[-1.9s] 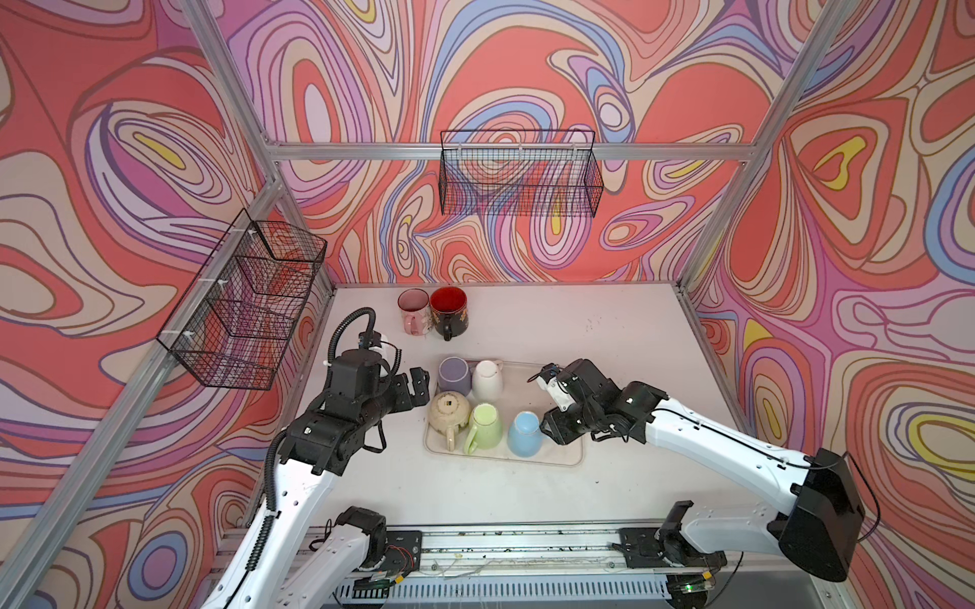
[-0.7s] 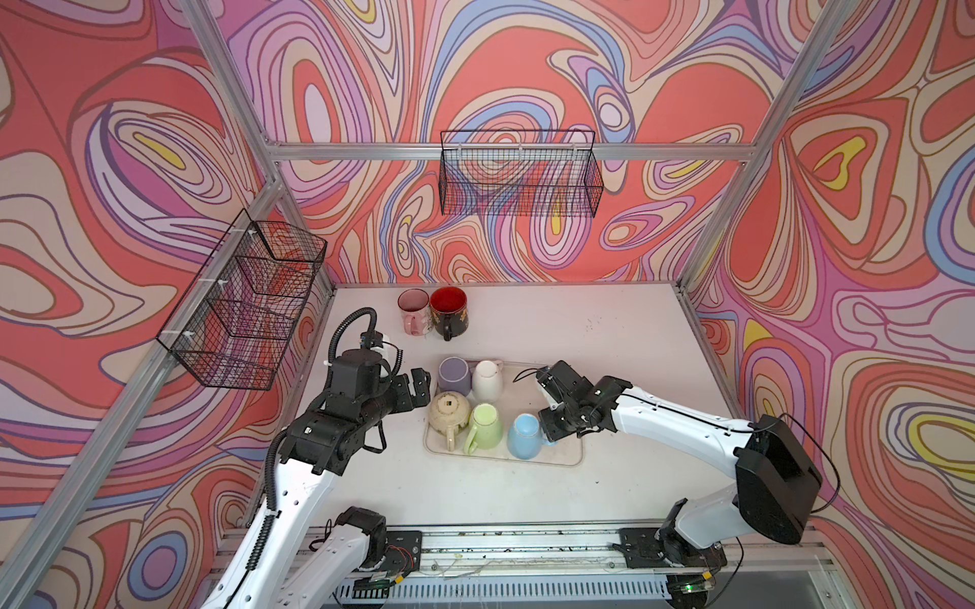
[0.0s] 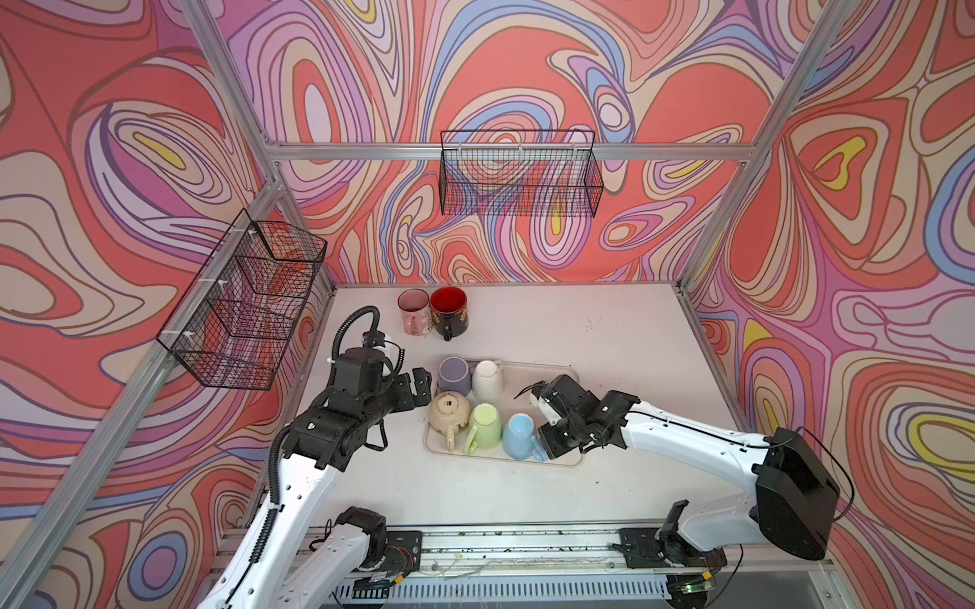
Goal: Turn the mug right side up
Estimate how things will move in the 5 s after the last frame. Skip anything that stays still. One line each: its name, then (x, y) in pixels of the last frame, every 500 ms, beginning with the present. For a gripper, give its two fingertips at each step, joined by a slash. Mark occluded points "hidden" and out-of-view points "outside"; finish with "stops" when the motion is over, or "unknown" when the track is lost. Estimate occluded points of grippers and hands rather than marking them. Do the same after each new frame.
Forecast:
light blue mug: (519, 435) (519, 437) (518, 437) (518, 437) (518, 437) (518, 437) (523, 426) (531, 406) (539, 387) (544, 373) (545, 359)
robot's left gripper: (388, 383)/(429, 376) (389, 383)/(430, 376) (389, 384)/(430, 377) (390, 384)/(431, 377) (392, 384)/(433, 378) (393, 386)/(434, 379) (391, 386)/(432, 378) (408, 380)/(446, 375) (431, 381)/(460, 376) (463, 392)/(486, 392) (484, 400)/(501, 401)
robot's right gripper: (543, 444)/(543, 444) (545, 446)/(554, 442) (525, 456)/(539, 446) (526, 454)/(536, 446) (531, 448)/(534, 447) (531, 448)/(534, 446) (535, 440)/(538, 438) (543, 420)/(546, 419) (546, 406)/(548, 406) (549, 392)/(551, 392) (549, 378)/(551, 379)

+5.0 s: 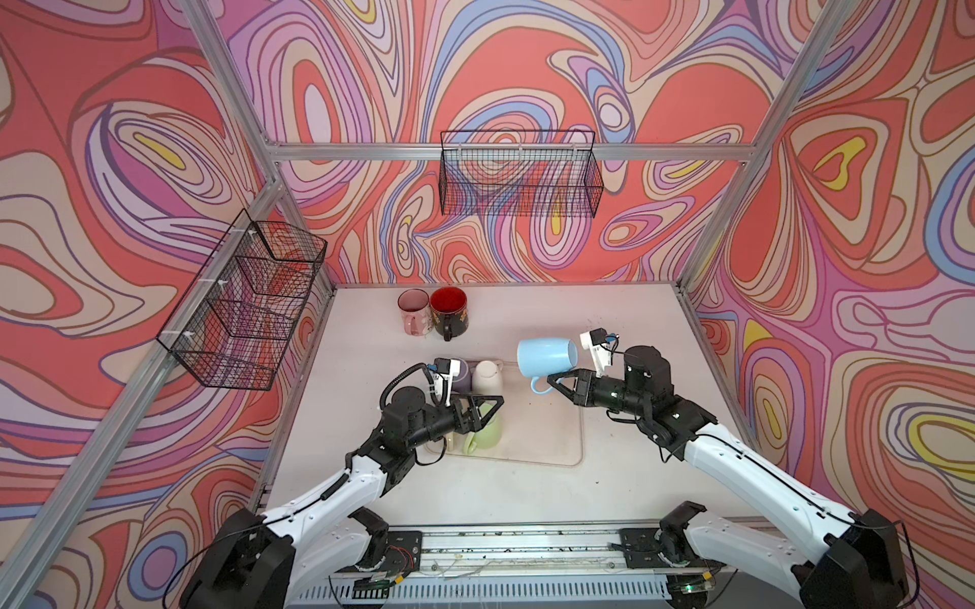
light blue mug: (545, 358) (535, 352) (530, 340) (530, 339) (530, 338) (524, 342) (516, 346) (502, 337) (494, 319) (498, 311) hidden
robot's left gripper: (485, 398)/(502, 400) (499, 380)/(511, 385) (510, 368)/(519, 372) (522, 364)/(529, 368) (525, 363)/(528, 365) (528, 365)/(529, 365) (515, 369)/(518, 369) (496, 355)/(500, 355) (486, 337)/(491, 337) (494, 326)/(499, 327) (491, 314)/(496, 316)
robot's right gripper: (549, 378)/(550, 378) (538, 372)/(540, 372) (534, 361)/(535, 361) (533, 356)/(534, 356) (533, 361)/(533, 361) (535, 363)/(535, 363) (535, 372)/(539, 371) (545, 373)/(552, 370) (538, 381)/(551, 376) (536, 389)/(551, 384) (533, 391)/(549, 386)

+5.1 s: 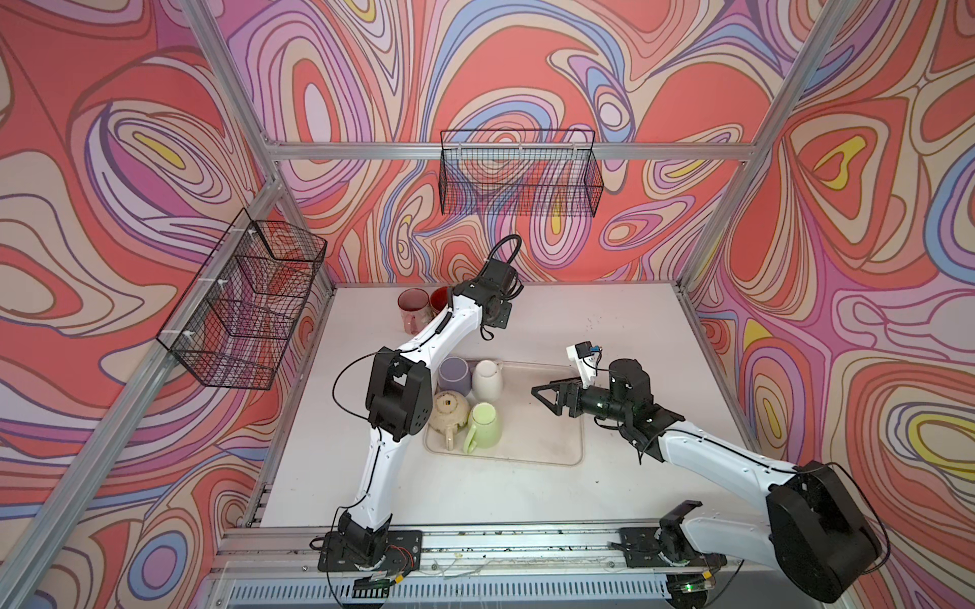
robot's left gripper: (489, 314)/(494, 315) (477, 321)/(481, 323) (477, 322)/(481, 323) (476, 322)/(480, 323) (473, 318)/(485, 320) (474, 301)/(491, 304) (466, 353)/(488, 363) (454, 391)/(475, 401) (454, 425)/(473, 437) (458, 427)/(478, 438) (462, 435)/(481, 446)
robot's right gripper: (532, 391)/(549, 386) (532, 390)/(548, 385) (532, 390)/(548, 385) (532, 389)/(548, 384) (533, 391)/(548, 385) (533, 389)/(548, 382) (539, 389)/(554, 382) (544, 393)/(559, 387) (546, 403)/(564, 401) stops

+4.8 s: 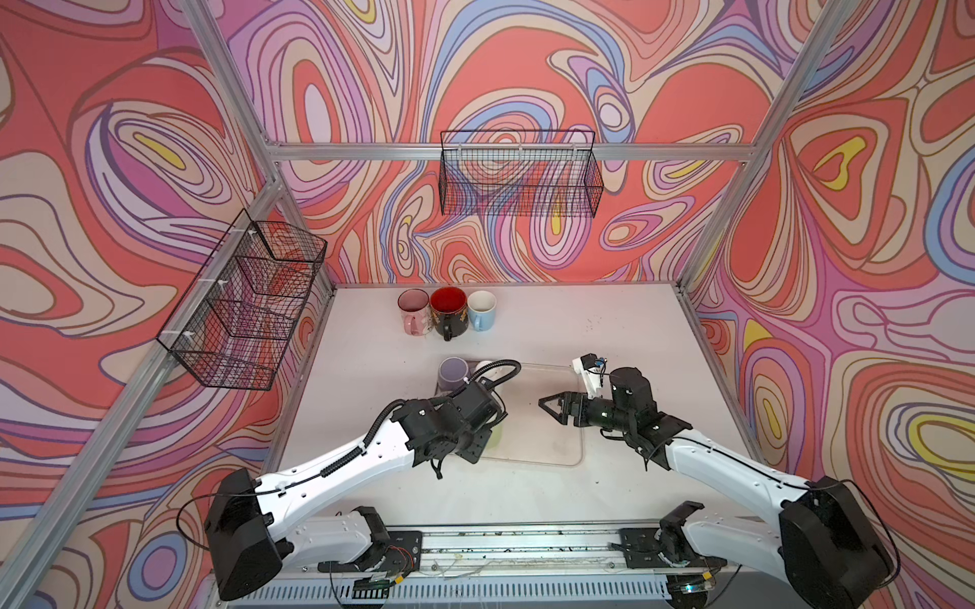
light green mug: (484, 426) hidden hidden hidden hidden (489, 425) (490, 422) (492, 410) (498, 390) (506, 367) (512, 334)
robot's left gripper: (463, 429)/(483, 440) (468, 435)/(488, 446) (468, 435)/(487, 445) (470, 435)/(484, 443) (475, 437)/(482, 441) (477, 438)/(482, 441) (476, 438)/(481, 441) (479, 425)/(484, 427) (484, 402)/(490, 404) (493, 382)/(498, 383) (500, 354)/(505, 354)

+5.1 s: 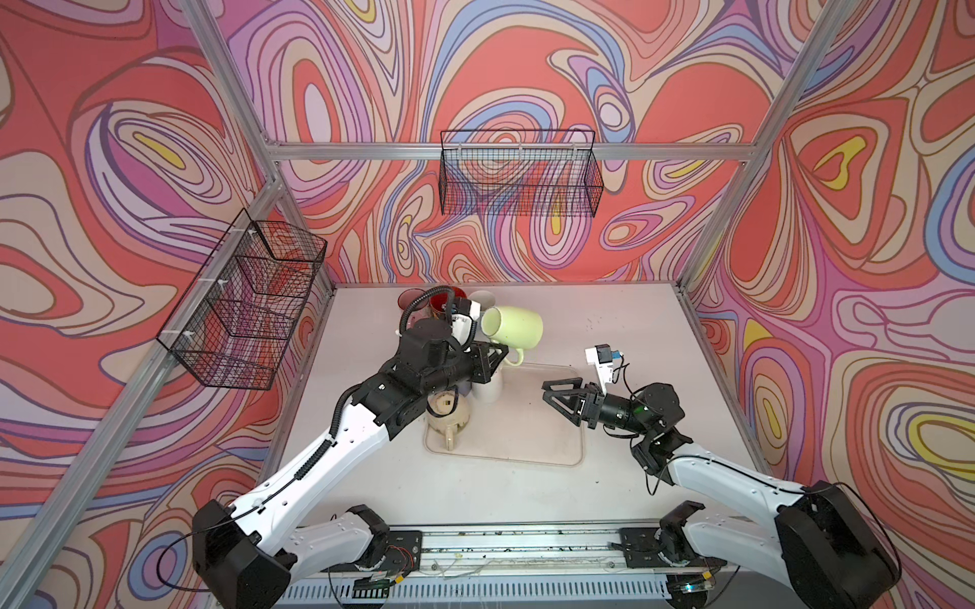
light green mug: (513, 327) (523, 323) (521, 317) (519, 321) (516, 325) (516, 330) (518, 338) (519, 346) (545, 360) (551, 352) (551, 338)
robot's left gripper: (503, 349)/(508, 349) (513, 344)/(517, 345) (513, 340)/(517, 341) (514, 345)/(517, 345) (513, 350)/(516, 350) (509, 358)/(514, 358) (490, 365)/(513, 369) (450, 374)/(483, 376) (415, 387)/(456, 381) (405, 387)/(448, 386) (405, 393)/(449, 397)
robot's right gripper: (544, 395)/(543, 386) (540, 372)/(535, 362) (530, 355)/(525, 349) (529, 349)/(525, 346) (523, 349)/(522, 349) (521, 354)/(520, 354) (521, 357)/(521, 357) (530, 366)/(530, 366) (552, 377)/(554, 377) (562, 371)/(565, 371) (555, 354)/(558, 354)

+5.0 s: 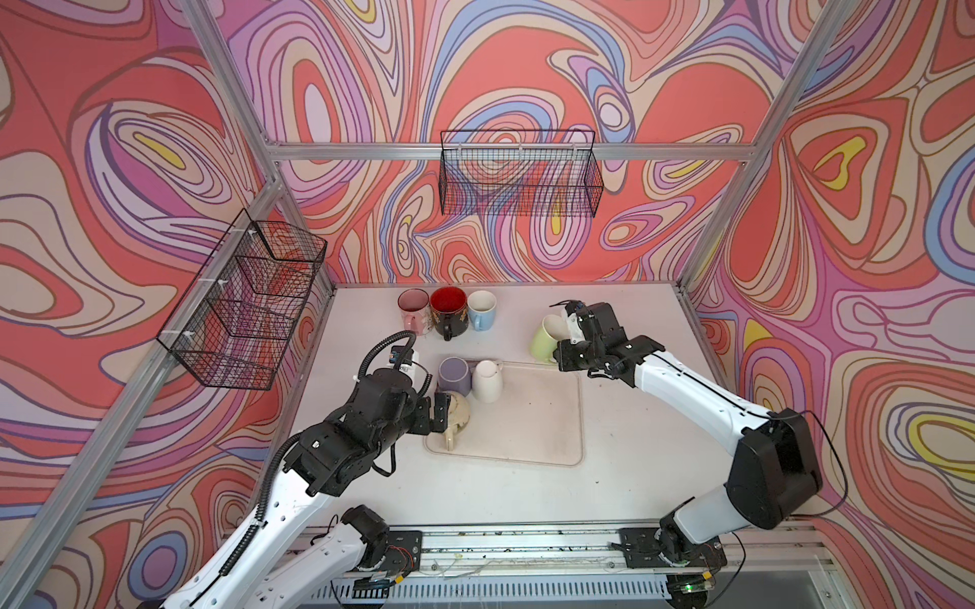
light green mug: (551, 338) (542, 321) (524, 315) (516, 314) stops
robot's left gripper: (405, 393)/(449, 397) (407, 397)/(450, 403) (410, 397)/(452, 404) (411, 398)/(453, 405) (411, 398)/(453, 405) (412, 398)/(454, 406) (414, 399)/(455, 407) (412, 403)/(452, 411) (408, 408)/(448, 413) (409, 419)/(446, 422) (423, 430)/(456, 433)
robot's right gripper: (555, 354)/(558, 354) (545, 334)/(547, 334) (527, 326)/(530, 326) (519, 331)/(522, 330) (517, 327)/(520, 326) (514, 324)/(519, 323) (513, 332)/(525, 329) (529, 330)/(547, 326) (541, 367)/(559, 366) (549, 380)/(566, 380) (546, 379)/(563, 379)

